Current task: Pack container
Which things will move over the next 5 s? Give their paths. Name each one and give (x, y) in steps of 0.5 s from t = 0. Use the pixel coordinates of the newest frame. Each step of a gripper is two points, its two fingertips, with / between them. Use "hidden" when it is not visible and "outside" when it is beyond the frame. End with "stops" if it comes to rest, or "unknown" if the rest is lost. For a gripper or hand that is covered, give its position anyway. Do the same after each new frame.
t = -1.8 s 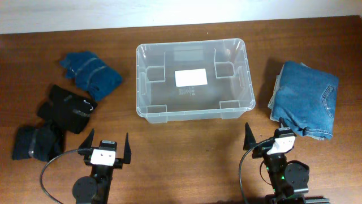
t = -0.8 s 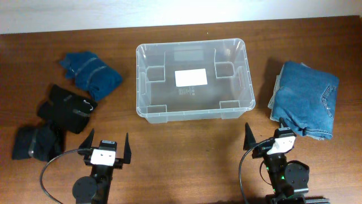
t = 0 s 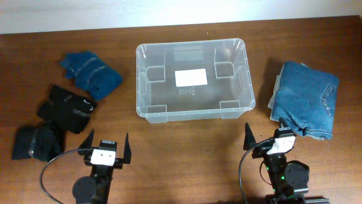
folded dark blue jeans: (305, 100) (305, 100) (305, 100) (305, 100) (305, 100) (305, 100) (305, 100) (306, 99) (308, 96) (311, 74) (281, 38)
right gripper: (247, 122)/(281, 118) (252, 121)/(286, 118) (263, 110)/(301, 109) (279, 94)/(317, 100) (311, 66)/(337, 93) (324, 85)/(341, 104) (322, 96)/(338, 110) (321, 100)/(333, 109) (323, 99)/(330, 103) (326, 68)/(330, 72) (293, 24)/(297, 28)

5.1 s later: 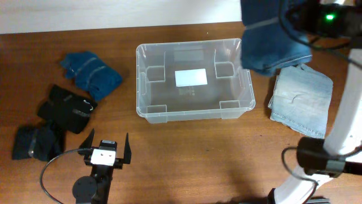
folded dark blue jeans: (274, 31) (231, 53) (211, 70) (209, 76) (215, 80) (218, 82) stops
folded light blue jeans: (301, 100) (301, 100) (301, 100) (301, 100) (301, 100) (301, 100) (301, 100) (301, 100) (300, 98) (296, 87) (288, 66)
right gripper: (286, 16)/(290, 20) (237, 36)/(241, 40) (212, 49)/(215, 54) (216, 55)/(222, 60) (256, 55)/(274, 67) (306, 67)/(328, 82) (333, 92)/(350, 107) (313, 107)/(331, 120) (313, 109)/(323, 117) (312, 91)/(317, 96) (300, 56)/(304, 61)

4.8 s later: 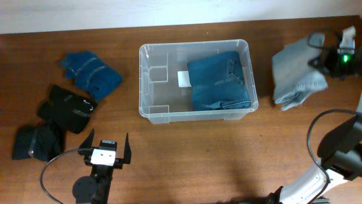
folded light blue jeans: (298, 71) (270, 56) (244, 44) (225, 55) (208, 66) (211, 71) (216, 79) stops
right gripper: (309, 62)/(314, 66) (281, 44)/(285, 49) (253, 29)/(256, 33) (230, 37)/(234, 42) (209, 45)/(213, 50) (216, 49)/(224, 57) (227, 56)/(242, 70) (225, 75)/(236, 87) (226, 73)/(238, 85) (251, 49)/(269, 64) (296, 46)/(318, 61)

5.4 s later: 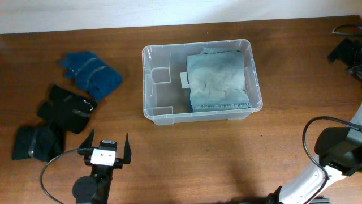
taped blue garment bundle: (92, 75) (92, 75) (92, 75) (92, 75) (92, 75) (92, 75) (92, 74) (98, 68) (112, 56) (157, 70) (171, 80)
left gripper: (93, 129)/(127, 133) (89, 132)/(122, 132) (64, 107)/(114, 104) (60, 92)/(96, 77) (62, 85)/(89, 63) (69, 85)/(90, 64) (76, 83)/(89, 70) (87, 71)/(92, 66) (104, 53)/(109, 49) (155, 63)/(160, 59) (172, 68)/(178, 65)

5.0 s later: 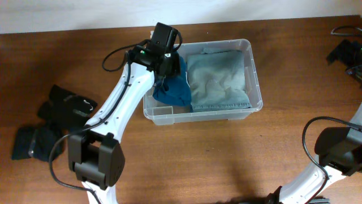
black garment bundle with white logo: (67, 109) (67, 109) (67, 109) (67, 109) (69, 110) (70, 103) (85, 70) (154, 63) (167, 76) (169, 83) (170, 84)
left gripper: (172, 68)/(178, 65) (149, 66)/(175, 62) (54, 83)/(81, 68) (49, 104)/(72, 90) (58, 106)/(72, 97) (65, 100)/(71, 96) (79, 65)/(85, 61) (154, 61)/(160, 57) (168, 76)/(173, 72) (168, 88)/(179, 82) (166, 91)/(184, 81)

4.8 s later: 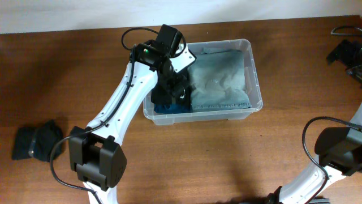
taped dark garment bundle: (38, 142) (38, 142) (38, 142) (38, 142) (38, 142) (38, 142) (38, 142) (39, 141) (40, 141) (56, 111) (76, 56)
left gripper: (168, 94)/(186, 84) (163, 86)/(182, 76) (159, 78)/(178, 68) (95, 79)/(120, 69) (32, 91)/(62, 79) (37, 108)/(66, 98) (45, 120)/(74, 112) (48, 124)/(70, 116) (51, 128)/(66, 120) (50, 95)/(57, 91) (74, 45)/(80, 41)

